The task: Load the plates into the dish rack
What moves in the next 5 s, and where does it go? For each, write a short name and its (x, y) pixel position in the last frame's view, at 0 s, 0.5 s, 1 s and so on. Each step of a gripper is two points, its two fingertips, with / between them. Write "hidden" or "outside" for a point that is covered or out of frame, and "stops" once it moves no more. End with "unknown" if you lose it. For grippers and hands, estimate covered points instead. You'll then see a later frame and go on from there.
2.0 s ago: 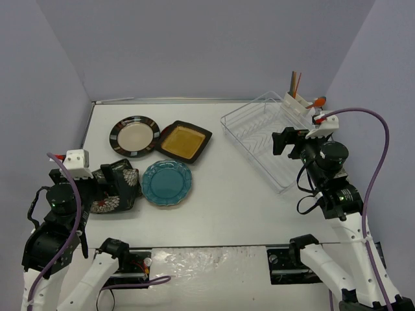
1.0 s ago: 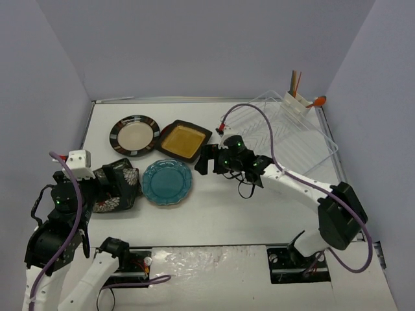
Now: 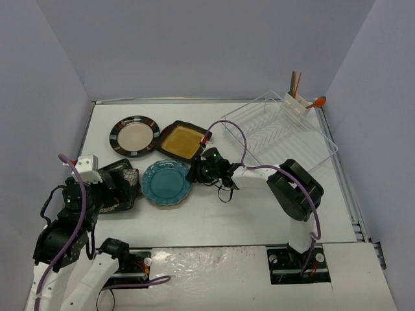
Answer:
teal scalloped plate: (167, 183) (167, 183) (170, 183) (177, 183) (179, 183) (178, 182) (178, 182) (180, 182) (202, 167) (265, 112) (290, 101)
robot's left gripper: (102, 185)/(129, 181) (110, 185)/(135, 181) (113, 186)/(138, 182) (113, 186)/(138, 183) (113, 186)/(138, 183) (113, 186)/(138, 183) (113, 186)/(138, 183) (113, 186)/(138, 183) (113, 186)/(138, 183) (114, 183)/(139, 181) (113, 180)/(139, 179)
robot's right gripper: (186, 178)/(192, 178) (187, 178)/(189, 178) (190, 176)/(191, 176) (198, 178)/(199, 178) (201, 178)/(205, 178) (193, 178)/(204, 178) (187, 182)/(197, 183) (189, 181)/(191, 181) (200, 170)/(202, 170) (277, 102)/(280, 101) (299, 98)/(301, 97)

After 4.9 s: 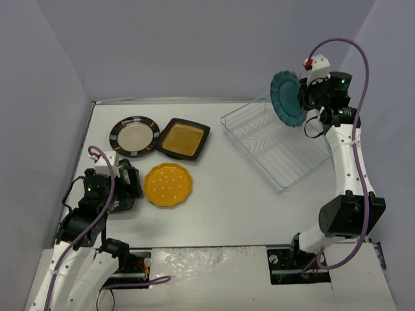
teal scalloped plate: (289, 98) (291, 107) (289, 109) (285, 111) stops
yellow polka-dot plate: (168, 184) (168, 184) (168, 184) (168, 184) (168, 184) (168, 184) (168, 184) (168, 184) (172, 183) (174, 187) (176, 188)
robot's left gripper: (113, 180)/(139, 179) (114, 180)/(139, 179) (114, 180)/(139, 179) (114, 180)/(139, 179) (114, 180)/(139, 179) (130, 194)/(151, 184) (144, 203)/(158, 192) (150, 205)/(158, 198) (155, 200)/(156, 199) (157, 201)/(157, 201) (160, 200)/(160, 200)
robot's right gripper: (299, 95)/(301, 94) (299, 100)/(302, 99) (296, 101)/(298, 100) (290, 106)/(293, 104) (287, 97)/(305, 90) (224, 126)/(246, 117) (206, 162)/(225, 154) (206, 164)/(225, 157) (205, 170)/(223, 164) (202, 182)/(219, 182) (192, 190)/(205, 194)

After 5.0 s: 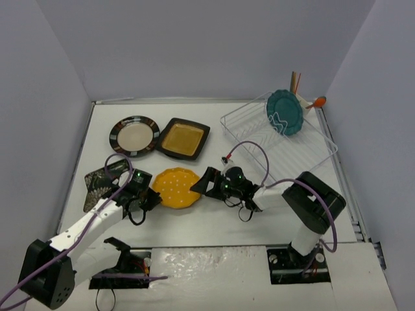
yellow polka-dot plate: (176, 188) (180, 187) (179, 187) (195, 169) (220, 139) (272, 114) (278, 110) (279, 112) (280, 115) stops
robot's left gripper: (161, 200)/(161, 200) (164, 198)/(164, 197) (164, 203)/(164, 203) (161, 204)/(169, 193) (132, 177)/(153, 167) (118, 173)/(144, 171) stops
robot's right gripper: (190, 190)/(204, 194) (185, 188)/(195, 193) (190, 192)/(193, 194) (197, 185)/(199, 185) (238, 130)/(241, 129) (284, 105)/(287, 103) (284, 104)/(287, 102) (286, 103)/(288, 102) (285, 108)/(288, 107) (283, 109)/(287, 107) (278, 103)/(295, 97)

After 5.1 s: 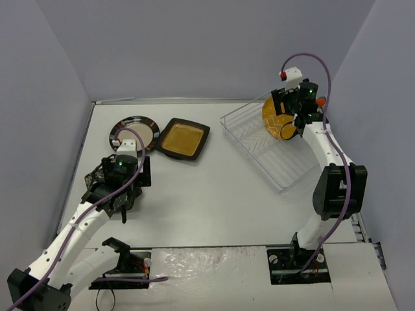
robot's left gripper: (120, 175)/(144, 174) (134, 168)/(157, 162) (160, 162)/(178, 151) (171, 155)/(182, 145) (170, 156)/(177, 149) (171, 155)/(175, 151) (170, 154)/(173, 151) (169, 154)/(170, 152) (166, 160)/(167, 159) (163, 156)/(172, 145) (159, 154)/(168, 143)
robot's right gripper: (278, 102)/(296, 96) (256, 114)/(278, 111) (246, 141)/(263, 140) (244, 149)/(260, 147) (243, 152)/(259, 149) (243, 155)/(259, 152) stops

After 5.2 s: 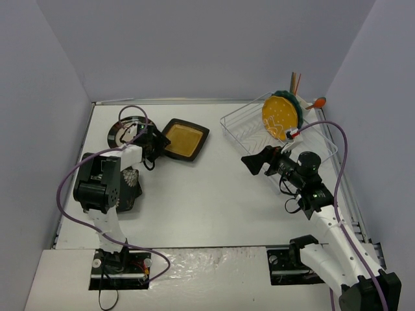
square black and amber plate: (182, 139) (183, 139) (183, 139) (181, 142) (179, 142) (177, 139) (175, 135) (174, 133) (174, 132) (173, 131) (211, 122)
robot's left gripper: (161, 152)/(170, 142) (163, 149)/(168, 143) (162, 143)/(164, 141) (160, 147)/(161, 146) (160, 145)/(161, 145) (155, 137)/(155, 137) (154, 139)/(154, 139) (150, 134)/(151, 134) (151, 139)/(151, 138) (150, 140)/(150, 139) (146, 159)/(154, 144)
robot's right gripper: (242, 157)/(258, 154) (242, 158)/(258, 155) (242, 158)/(258, 155) (241, 159)/(257, 156) (239, 155)/(254, 152) (224, 149)/(238, 149) (206, 145)/(219, 149) (193, 131)/(205, 138) (184, 133)/(193, 138) (188, 134)/(189, 135) (208, 133)/(209, 133)

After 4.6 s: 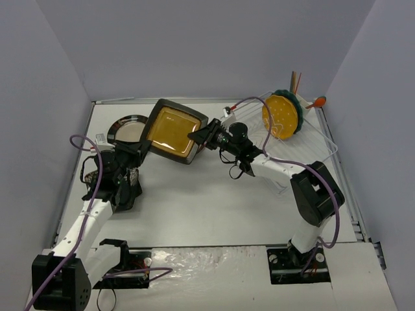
square black and amber plate: (173, 131) (225, 119) (264, 112) (276, 112) (274, 115) (275, 119) (277, 120) stops
robot's left gripper: (151, 142)/(151, 141) (141, 159)/(152, 145) (114, 166)/(137, 158) (109, 176)/(133, 171) (107, 177)/(132, 171) (106, 176)/(131, 171) (106, 176)/(130, 171) (108, 179)/(132, 173) (111, 188)/(134, 180) (95, 193)/(114, 178) (82, 191)/(103, 179)
robot's right gripper: (188, 135)/(189, 135) (220, 126)/(221, 126) (280, 107)/(282, 106) (287, 103)/(288, 102) (279, 107)/(280, 106) (276, 109)/(277, 108) (281, 102)/(285, 98) (268, 98)/(289, 89) (223, 132)/(242, 123) (208, 151)/(223, 143) (208, 161)/(221, 151)

